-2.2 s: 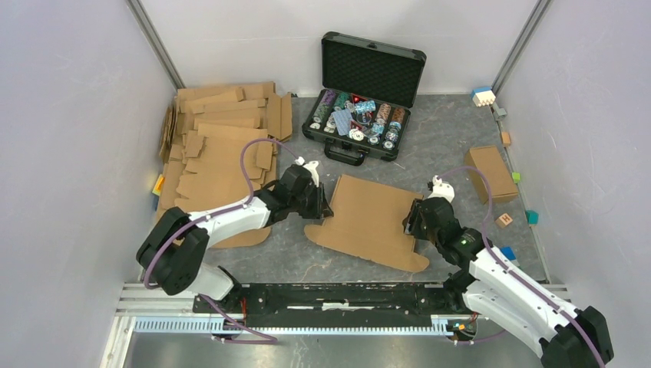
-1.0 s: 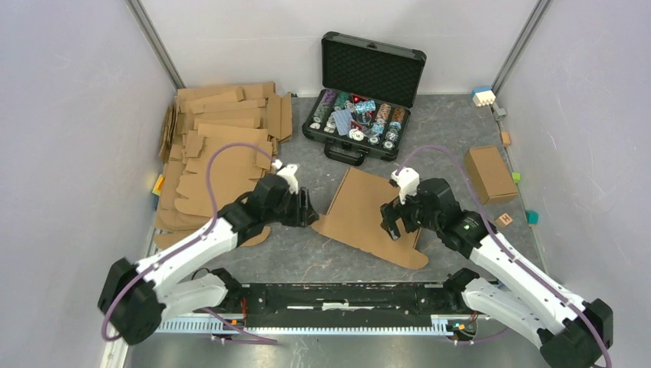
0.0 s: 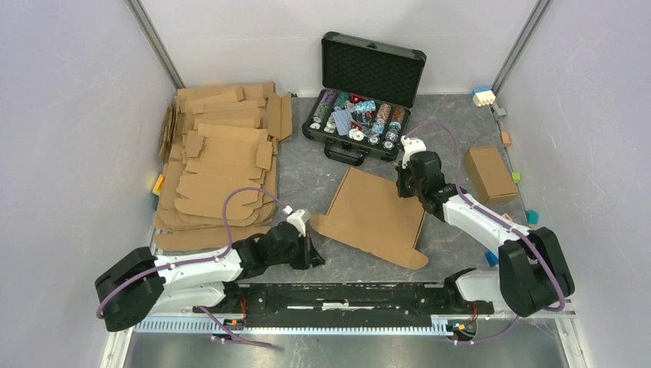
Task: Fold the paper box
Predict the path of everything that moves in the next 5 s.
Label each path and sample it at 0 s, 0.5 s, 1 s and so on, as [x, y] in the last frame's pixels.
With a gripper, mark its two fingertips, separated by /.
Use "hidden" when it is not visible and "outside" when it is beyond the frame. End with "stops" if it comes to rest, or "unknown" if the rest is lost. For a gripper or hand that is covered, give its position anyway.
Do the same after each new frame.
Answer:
brown cardboard box with lid flap: [372, 218] [372, 215] [371, 212] [370, 209] [368, 211] [363, 214] stops
robot's left gripper: [324, 260]/[324, 260] [327, 259]/[327, 259] [330, 257]/[330, 257] [342, 247]/[342, 247] [357, 231]/[357, 231] [340, 244]/[340, 244] [321, 244]/[321, 244] [326, 247]/[327, 247] [336, 240]/[337, 240] [336, 239]/[337, 239] [330, 240]/[330, 240]
robot's right gripper: [398, 183]/[398, 183] [393, 178]/[393, 178] [394, 163]/[394, 163] [395, 172]/[395, 172] [396, 173]/[396, 173] [398, 195]/[398, 195] [392, 197]/[398, 196] [390, 197]/[399, 196] [385, 201]/[392, 200] [389, 200]/[390, 200] [391, 200]/[391, 200]

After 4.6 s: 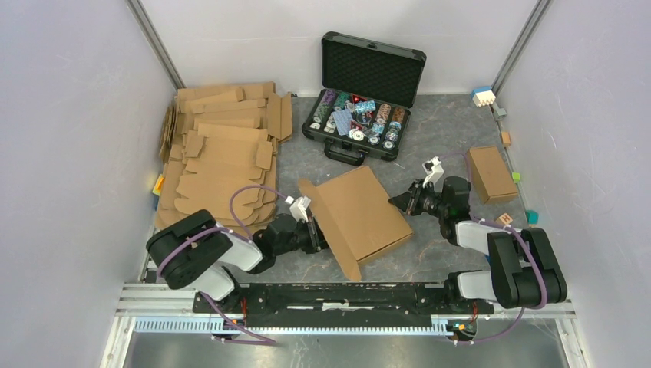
brown cardboard box with lid flap: [358, 217] [361, 214] [369, 206] [385, 193] [389, 186] [375, 193] [367, 201] [371, 199] stops
robot's left gripper: [337, 241]/[338, 240] [332, 240]/[333, 240] [337, 240]/[337, 240] [360, 205]/[361, 205] [362, 206]/[367, 205] [355, 207]/[364, 208] [344, 209]/[360, 211] [345, 205]/[364, 205] [355, 200]/[371, 200] stops
robot's right gripper: [390, 200]/[391, 200] [392, 200]/[392, 200] [398, 203]/[398, 203] [396, 213]/[396, 213] [390, 208]/[390, 208] [380, 213]/[381, 212] [378, 214]/[379, 213] [380, 209]/[383, 207] [376, 207]/[378, 206] [385, 193]/[389, 191] [379, 188]/[388, 185]

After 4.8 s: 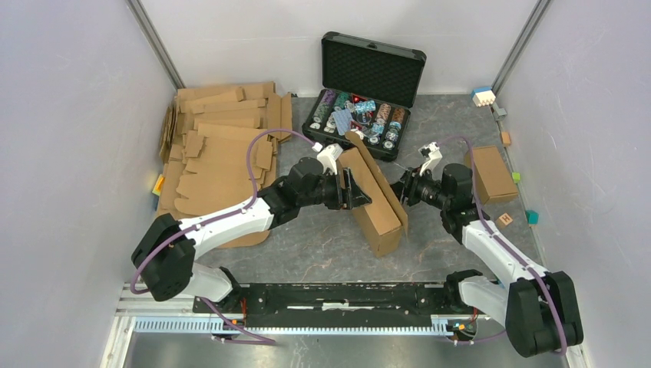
robot's left gripper: [356, 200]/[370, 200] [356, 200]/[370, 201] [357, 201]/[371, 202] [357, 202]/[371, 203] [358, 201]/[371, 202] [358, 201]/[372, 201] [358, 200]/[372, 201] [358, 200]/[373, 200] [352, 200]/[370, 199] [298, 178]/[318, 175] [320, 200]/[335, 198]
robot's right gripper: [381, 189]/[389, 187] [381, 189]/[393, 184] [385, 179]/[402, 171] [390, 188]/[409, 180] [397, 206]/[417, 193] [395, 202]/[414, 189] [375, 197]/[397, 184] [367, 223]/[389, 203] [373, 218]/[391, 203] [379, 212]/[392, 199] [379, 206]/[398, 189]

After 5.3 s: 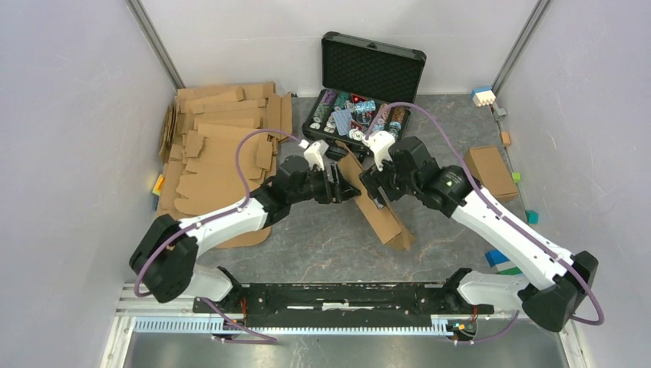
brown cardboard box with lid flap: [375, 198] [386, 198] [392, 199] [393, 200] [386, 199] [344, 197] [338, 194] [342, 192] [344, 190] [346, 189] [347, 186]
robot's left gripper: [345, 192]/[359, 192] [358, 185]/[370, 184] [365, 182]/[377, 181] [368, 181]/[380, 181] [324, 173]/[341, 171] [273, 181]/[294, 179] [266, 163]/[290, 163] [292, 160]/[307, 168] [283, 158]/[291, 160] [277, 158]/[295, 161] [289, 164]/[291, 165]
robot's right gripper: [370, 194]/[391, 176] [367, 190]/[390, 169] [377, 201]/[399, 179] [389, 202]/[406, 187] [383, 200]/[399, 186] [347, 199]/[355, 181] [350, 200]/[352, 179] [361, 195]/[360, 174] stops

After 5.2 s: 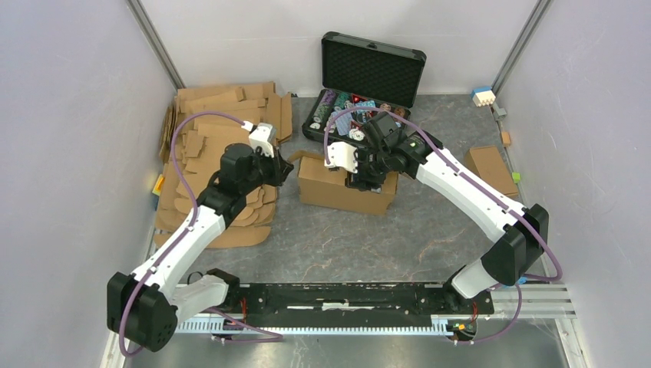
robot's left gripper: [291, 165]/[293, 165] [296, 171]/[300, 172] [298, 172]/[300, 173] [301, 172]/[303, 173] [301, 171]/[301, 171] [300, 171]/[300, 171] [303, 172]/[303, 172] stops
robot's right gripper: [360, 188]/[360, 168] [361, 189]/[361, 169] [362, 190]/[361, 170] [361, 189]/[361, 170] [360, 189]/[360, 169] [358, 192]/[359, 165] [356, 189]/[357, 162] [355, 191]/[357, 165] [355, 193]/[356, 167] [354, 186]/[359, 160] [359, 164]/[376, 134]

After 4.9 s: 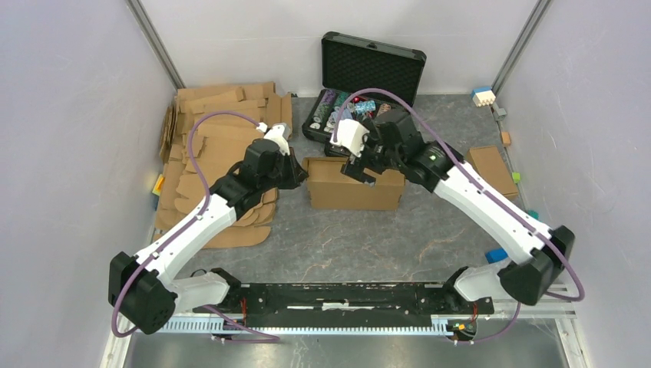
robot's right gripper: [354, 171]/[366, 140] [396, 173]/[423, 155] [408, 177]/[430, 166] [413, 167]/[423, 163] [403, 173]/[409, 170] [401, 172]/[405, 169] [397, 174]/[414, 166] [399, 171]/[405, 168] stops

